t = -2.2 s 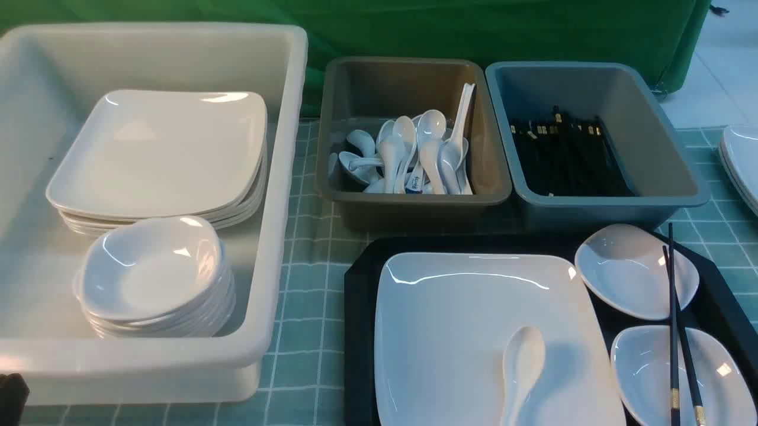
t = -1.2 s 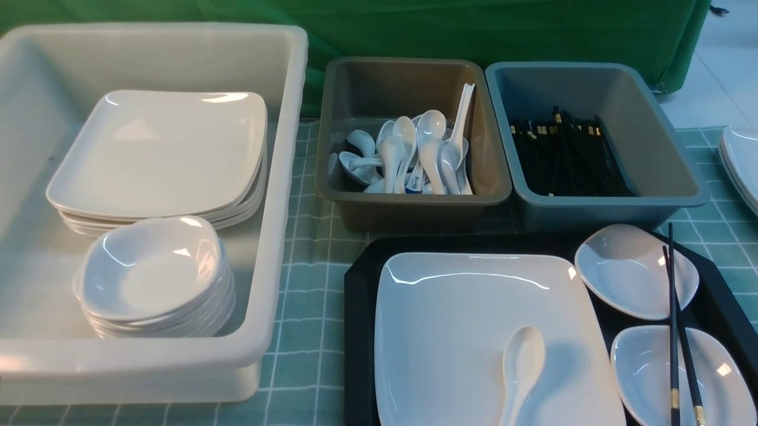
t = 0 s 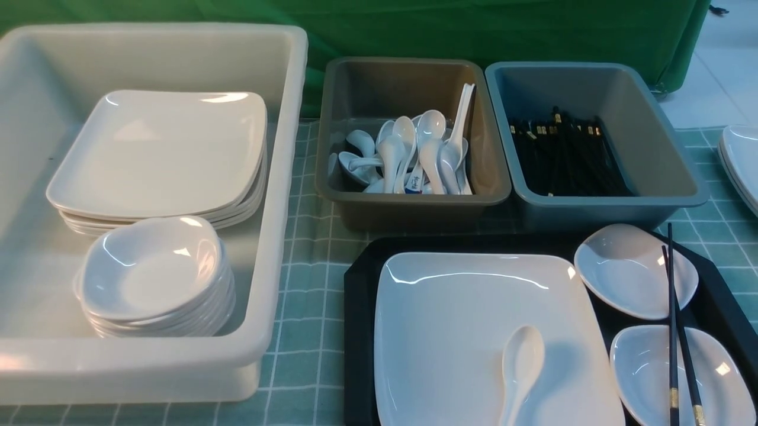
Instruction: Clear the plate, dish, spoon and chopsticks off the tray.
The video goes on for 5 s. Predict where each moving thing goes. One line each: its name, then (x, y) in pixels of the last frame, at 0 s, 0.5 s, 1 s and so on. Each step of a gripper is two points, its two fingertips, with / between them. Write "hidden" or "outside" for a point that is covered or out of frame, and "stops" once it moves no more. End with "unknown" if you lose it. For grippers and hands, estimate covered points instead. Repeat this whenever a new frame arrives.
black chopstick with gold band: (673, 327) (673, 327) (673, 327) (682, 329) (695, 303) (677, 194) (612, 24) (646, 12) (616, 64) (586, 116) (568, 147)
black chopstick with gold band: (685, 341) (685, 341) (685, 341) (690, 345) (703, 328) (682, 251) (598, 133) (616, 101) (592, 125) (568, 150) (554, 164)
robot's left gripper: outside (126, 287)/(126, 287) (213, 424)/(213, 424) (207, 420)/(207, 420) (207, 420)/(207, 420) outside outside outside outside outside (418, 337)/(419, 337)
robot's right gripper: outside outside (661, 346)/(711, 344) (665, 368)/(700, 367) (702, 373)/(709, 373) (627, 166)/(633, 166) (599, 45)/(603, 47) (634, 11)/(638, 14) (579, 65)/(611, 77) outside outside

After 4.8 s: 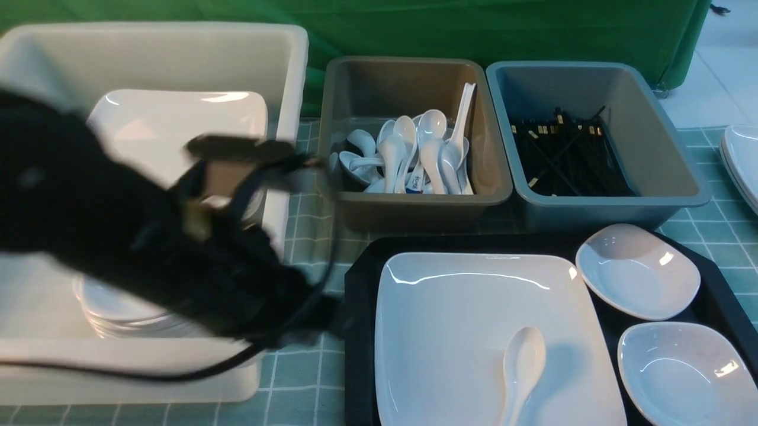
white soup spoon: (521, 374) hidden hidden (521, 254) (437, 88) (419, 130) (419, 149) stops
small white dish: (689, 377) (689, 377) (689, 377) (689, 377) (689, 377) (689, 377) (689, 377) (689, 377) (689, 377) (653, 342) (562, 252)
robot's left gripper: (307, 335)/(308, 335) (485, 404)/(500, 414) (483, 417)/outside (490, 295)/(499, 301) (414, 76)/(428, 79) (386, 130)/(408, 134) (404, 286)/(404, 286) (409, 288)/(427, 295) (360, 236)/(361, 236) (243, 254)/(244, 254) (191, 240)/(192, 241)
robot's right gripper: outside outside outside outside outside outside outside outside outside/(715, 402) outside/(665, 416) (673, 390)/(678, 386)

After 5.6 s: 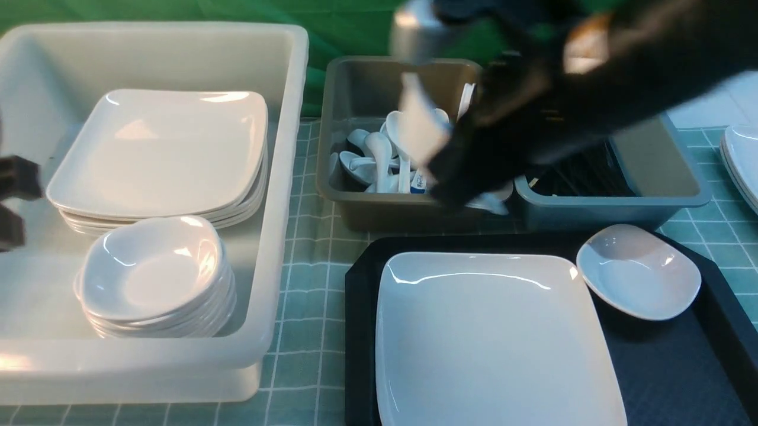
small white dish: (452, 144) (349, 183) (246, 222) (142, 262) stops
small white dish: (637, 272) (637, 272) (637, 272) (637, 272) (637, 272) (637, 272) (645, 276) (639, 263) (460, 118) (177, 144) (127, 206)
robot's left gripper: (13, 235)/(14, 235) outside outside outside (110, 293)/(111, 293) (125, 285)/(126, 286) (124, 290)/(125, 290) (121, 291)/(122, 291) (43, 313)/(44, 313) outside outside
robot's right gripper: (433, 169)/(437, 164) (148, 227)/(152, 221) (133, 282)/(151, 253) (177, 225)/(201, 183) (668, 172)/(673, 169) (634, 318)/(680, 296) (616, 312)/(637, 297) (637, 285)/(642, 282) (480, 101)/(485, 96) (121, 180)/(126, 173) (112, 264)/(115, 256)

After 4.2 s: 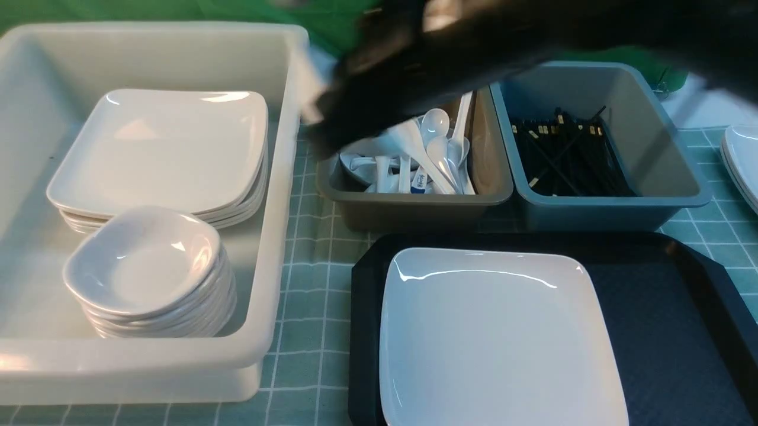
small white dish: (346, 97) (122, 171) (130, 229) (141, 253) stops
large white square plate: (499, 343) (499, 343) (499, 343) (499, 343) (499, 343) (499, 343) (548, 344) (613, 345) (609, 349) (609, 349) (618, 348)
robot's left gripper: outside outside outside outside (141, 303)/(143, 304) (210, 304)/(212, 304) (213, 308)/(215, 309) (240, 290)/(242, 290) (434, 407)/(439, 409) (474, 396)/(536, 404) (503, 400)/(520, 400)
robot's right gripper: (312, 112)/(317, 107) (91, 213)/(95, 206) (106, 290)/(119, 255) (242, 168)/(269, 124) (736, 229)/outside (596, 356)/(643, 358) (611, 355)/(622, 356) (719, 369)/(747, 372) (748, 328)/outside outside outside

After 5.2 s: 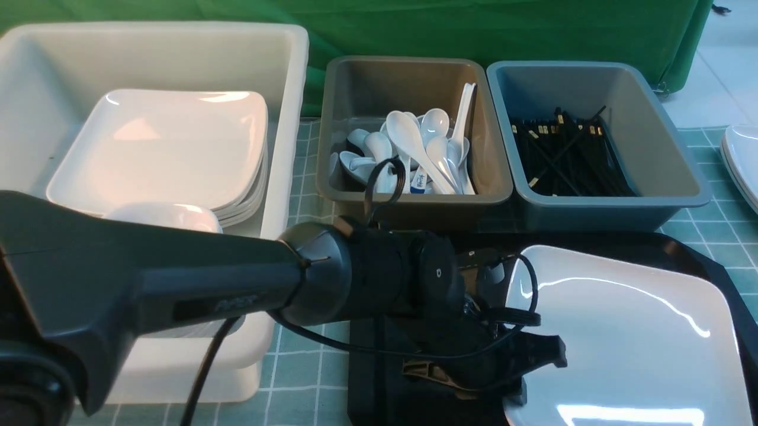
large white square plate: (627, 348) (593, 333) (534, 315) (445, 151) (152, 26) (129, 98) (149, 128) (157, 143) (160, 149) stops
robot's left gripper: (511, 399)/(520, 399) (497, 314)/(500, 314) (446, 278)/(449, 278) (327, 93)/(330, 92) outside (36, 103)/(38, 101) (46, 150)/(58, 143) (36, 154)/(68, 141) outside (95, 84)/(95, 84) (2, 234)/(3, 234)

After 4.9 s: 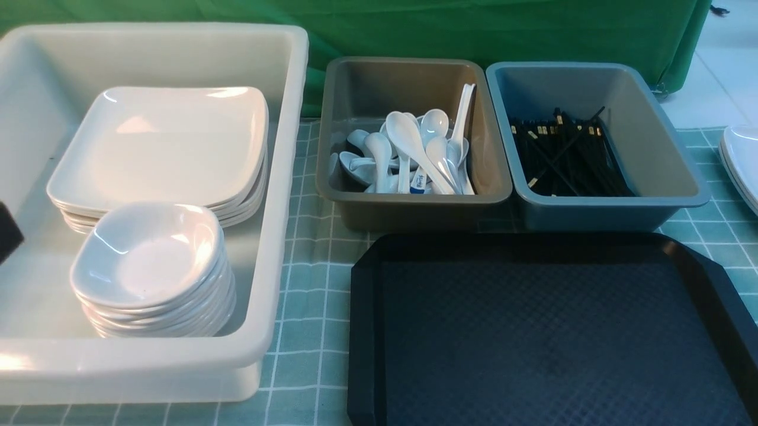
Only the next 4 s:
robot's left gripper: outside (11, 246)/(12, 247) outside (14, 387)/(16, 387) stops

